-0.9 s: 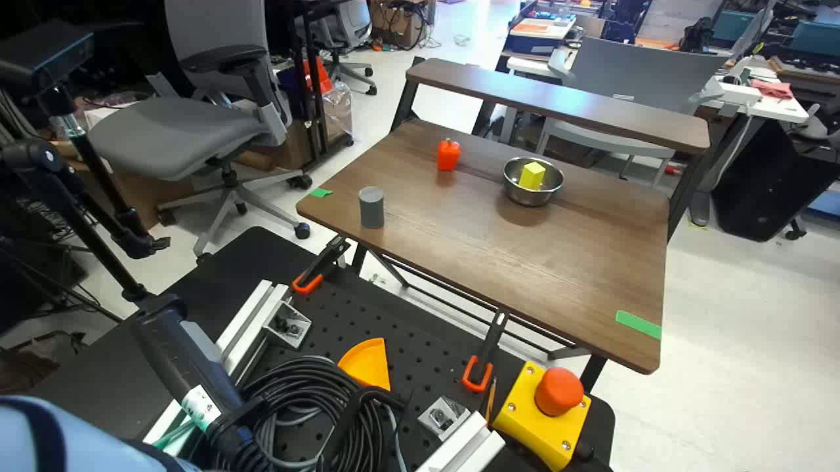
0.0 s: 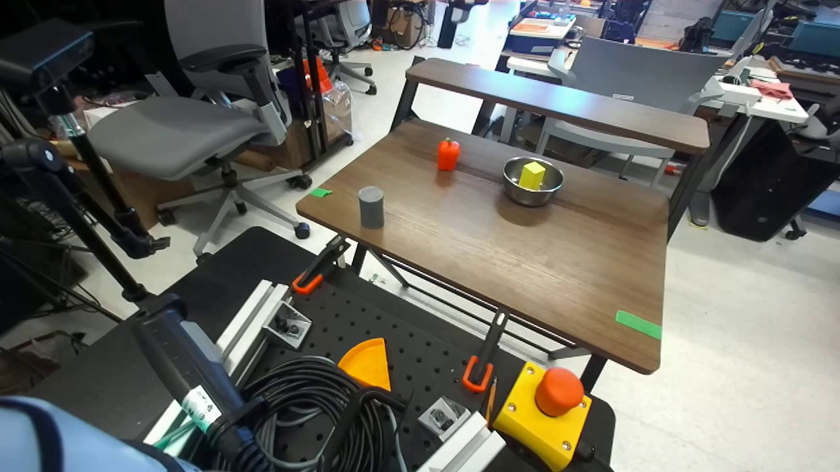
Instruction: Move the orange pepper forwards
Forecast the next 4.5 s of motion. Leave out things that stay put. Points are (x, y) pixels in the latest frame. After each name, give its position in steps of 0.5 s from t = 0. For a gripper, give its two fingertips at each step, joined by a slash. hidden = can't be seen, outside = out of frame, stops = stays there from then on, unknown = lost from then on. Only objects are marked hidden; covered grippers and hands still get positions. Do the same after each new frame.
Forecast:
orange pepper: (449, 155) (449, 155) (449, 155) (449, 155) (448, 155) (446, 155) (440, 158) (450, 176) (465, 211) (469, 227)
gripper: (445, 48)/(384, 29) (473, 79)/(425, 63) (498, 109)/(457, 96) (486, 134)/(449, 121) (472, 144)/(437, 132) (456, 153)/(431, 144) (450, 154)/(432, 148) (461, 175)/(442, 169) (481, 216)/(458, 208) (489, 230)/(455, 221)

